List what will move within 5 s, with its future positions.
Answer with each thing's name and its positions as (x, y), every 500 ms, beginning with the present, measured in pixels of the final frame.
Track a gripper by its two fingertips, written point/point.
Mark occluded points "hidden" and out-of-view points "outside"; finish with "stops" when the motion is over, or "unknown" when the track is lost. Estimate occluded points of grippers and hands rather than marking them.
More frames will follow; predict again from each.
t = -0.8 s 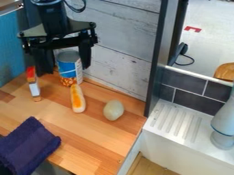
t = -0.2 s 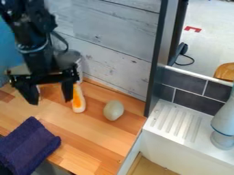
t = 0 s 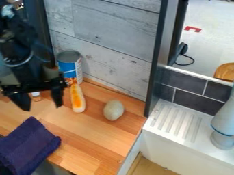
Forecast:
small red and orange box: (34, 83) (34, 83) (34, 83) (34, 83) (34, 83) (33, 83) (32, 83) (31, 83) (29, 83) (28, 83) (42, 74)
black robot gripper: (27, 111)/(59, 107) (27, 108)/(54, 101) (27, 99)/(52, 93) (27, 95)/(52, 91) (27, 92)/(51, 89) (21, 88)/(46, 86) (18, 86)/(40, 84) (16, 83)/(33, 82) (14, 81)/(27, 80) (15, 81)/(28, 79) (31, 69)/(43, 68)

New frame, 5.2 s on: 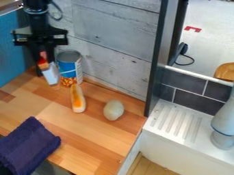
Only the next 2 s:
small red and orange box: (49, 70) (80, 86) (103, 114) (108, 129) (108, 137)
black robot gripper: (39, 64)/(51, 62) (69, 78)/(83, 79) (94, 107)/(108, 110) (99, 123)/(113, 127) (100, 129)/(113, 134)

